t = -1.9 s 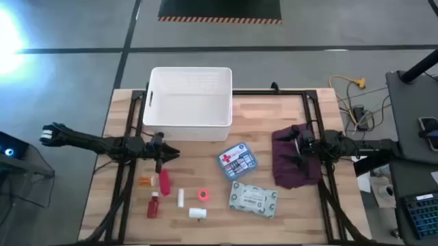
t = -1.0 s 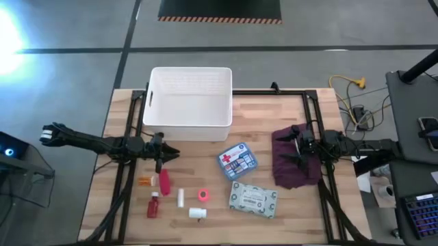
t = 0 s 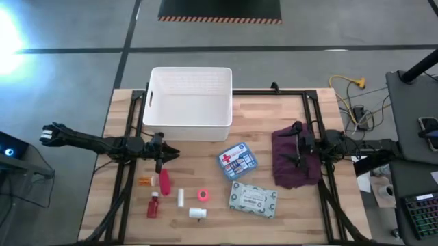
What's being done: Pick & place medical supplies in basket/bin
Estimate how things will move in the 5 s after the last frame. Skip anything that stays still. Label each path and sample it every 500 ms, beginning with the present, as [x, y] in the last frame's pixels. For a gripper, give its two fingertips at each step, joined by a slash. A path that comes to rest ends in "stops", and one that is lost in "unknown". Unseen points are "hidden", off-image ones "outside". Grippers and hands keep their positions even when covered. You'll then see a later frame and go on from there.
blue first aid kit: [237, 161] [237, 161] [237, 161] [237, 161] [237, 161] [237, 161] [235, 159] [232, 155] [233, 151] [233, 148] [218, 136]
robot's left gripper: [180, 153]/[180, 156] [181, 153]/[181, 153] [183, 162]/[182, 163] [198, 170]/[200, 172] [206, 170]/[212, 174] [220, 166]/[227, 168] [218, 168]/[226, 171] [218, 167]/[226, 170] [218, 167]/[226, 170] [205, 165]/[213, 170] [184, 160]/[192, 164]
robot's right gripper: [278, 154]/[277, 136] [288, 126]/[281, 124] [275, 126]/[270, 125] [256, 145]/[262, 142] [255, 160]/[264, 155] [249, 156]/[257, 154] [242, 159]/[247, 157] [240, 163]/[246, 157] [230, 161]/[235, 157] [240, 159]/[242, 156] [223, 97]/[226, 96]

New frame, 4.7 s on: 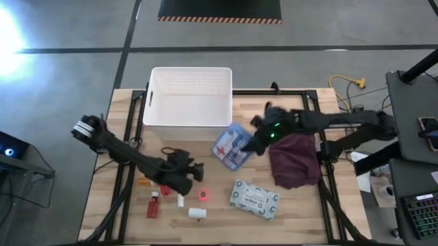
blue first aid kit: [233, 146] [209, 130] [191, 121] stops
red oblong case: [164, 182] [164, 182] [164, 182] [165, 182] [164, 183] [165, 185] [167, 166] [161, 102] [176, 107] [177, 104] [178, 101]
robot's left gripper: [195, 159]/[203, 163] [178, 160]/[184, 165] [173, 165]/[178, 171] [156, 174]/[164, 178] [160, 177]/[170, 181] [158, 181]/[166, 184] [177, 174]/[179, 177] [158, 89]/[163, 92] [161, 86]/[170, 92] [146, 128]/[151, 134] [146, 171]/[147, 182]
robot's right gripper: [241, 149]/[243, 147] [200, 104]/[204, 103] [211, 103]/[221, 92] [251, 123]/[267, 116] [252, 131]/[268, 125] [253, 131]/[268, 124] [255, 126]/[270, 118] [257, 121]/[272, 114] [257, 122]/[271, 114] [246, 136]/[256, 124] [249, 143]/[258, 130]

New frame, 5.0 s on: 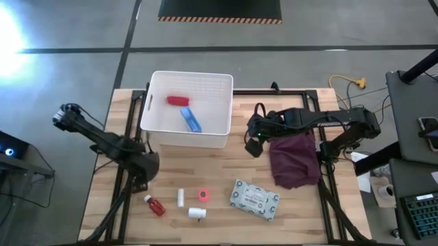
orange pill bottle: [141, 184] [140, 185] [140, 185] [141, 186] [146, 184] hidden [172, 137] hidden hidden [174, 119] [174, 119]
robot's left gripper: [146, 171]/[147, 182] [144, 182]/[146, 192] [142, 181]/[144, 190] [140, 180]/[141, 189] [155, 179]/[156, 186] [163, 168]/[164, 176] [172, 111]/[178, 118] [167, 77]/[175, 83] [168, 90]/[177, 96] [165, 100]/[174, 109] [160, 110]/[171, 119]
robot's right gripper: [249, 143]/[258, 130] [246, 143]/[255, 131] [246, 144]/[255, 132] [246, 144]/[255, 132] [246, 144]/[255, 132] [246, 144]/[255, 132] [246, 144]/[255, 132] [246, 141]/[256, 129] [247, 142]/[255, 129] [246, 152]/[253, 139] [240, 144]/[248, 132]

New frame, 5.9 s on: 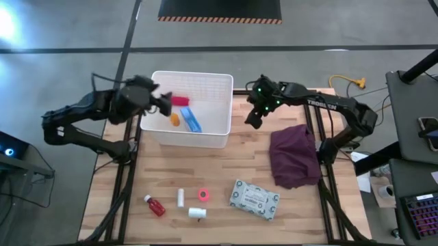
pink tape roll: [203, 195] [203, 195] [203, 195] [203, 195] [203, 195] [203, 193] [204, 186] [180, 117] [170, 109] stops
robot's left gripper: [160, 84]/[172, 91] [181, 126]/[188, 134] [179, 174]/[182, 186] [194, 188]/[194, 202] [204, 190]/[204, 203] [203, 185]/[205, 197] [204, 182]/[205, 190] [178, 112]/[184, 120] [162, 80]/[172, 91] [151, 174]/[149, 187] [155, 201]/[152, 213]
robot's right gripper: [245, 122]/[251, 114] [252, 143]/[254, 132] [242, 173]/[241, 159] [236, 175]/[240, 161] [239, 172]/[244, 157] [239, 171]/[244, 156] [238, 166]/[244, 152] [237, 164]/[243, 150] [237, 163]/[243, 149] [236, 170]/[241, 155] [235, 170]/[240, 156]

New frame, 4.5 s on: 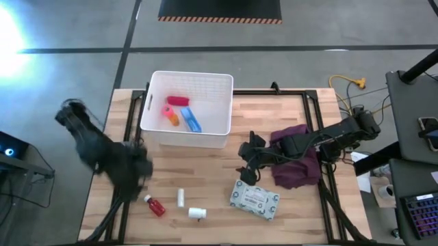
grey patterned packet: [255, 200] [255, 200] [255, 200] [255, 200] [254, 200] [253, 201] [250, 206] [250, 206] [250, 205] [249, 199] [248, 190]
robot's left gripper: [151, 174]/[149, 187] [155, 201]/[152, 213] [158, 204]/[153, 215] [169, 197]/[168, 208] [213, 192]/[217, 197] [239, 219]/[241, 221] [241, 219]/[242, 220] [238, 218]/[240, 218] [240, 211]/[241, 212] [240, 205]/[241, 205] [225, 202]/[226, 202]
robot's right gripper: [236, 170]/[241, 155] [235, 170]/[240, 156] [239, 179]/[243, 165] [258, 200]/[261, 185] [264, 202]/[266, 189] [267, 204]/[265, 191] [267, 216]/[263, 203] [263, 203]/[264, 192] [254, 206]/[256, 198] [253, 211]/[252, 204] [250, 195]/[248, 190]

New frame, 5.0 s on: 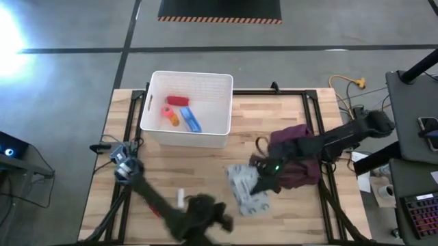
grey patterned packet: [248, 190] [220, 113] [205, 110] [207, 121] stops
white pill bottle: hidden [197, 213] [197, 213] [197, 213] [197, 213] [196, 214] [196, 205] [197, 180] [188, 130] [172, 102] [166, 103]
robot's left gripper: [225, 202]/[226, 202] [207, 191]/[208, 192] [181, 167]/[182, 168] [183, 182]/[184, 183] [192, 204]/[193, 214] [195, 211]/[196, 222] [192, 202]/[193, 211] [200, 194]/[202, 202] [174, 106]/[181, 112] [164, 96]/[175, 104] [161, 174]/[171, 179]
robot's right gripper: [250, 195]/[248, 190] [217, 109]/[219, 106] [201, 91]/[208, 90] [223, 125]/[227, 110] [249, 169]/[248, 152] [260, 183]/[259, 167] [259, 183]/[259, 167] [255, 176]/[256, 159] [258, 157]/[263, 141] [255, 163]/[259, 147] [256, 163]/[260, 146]

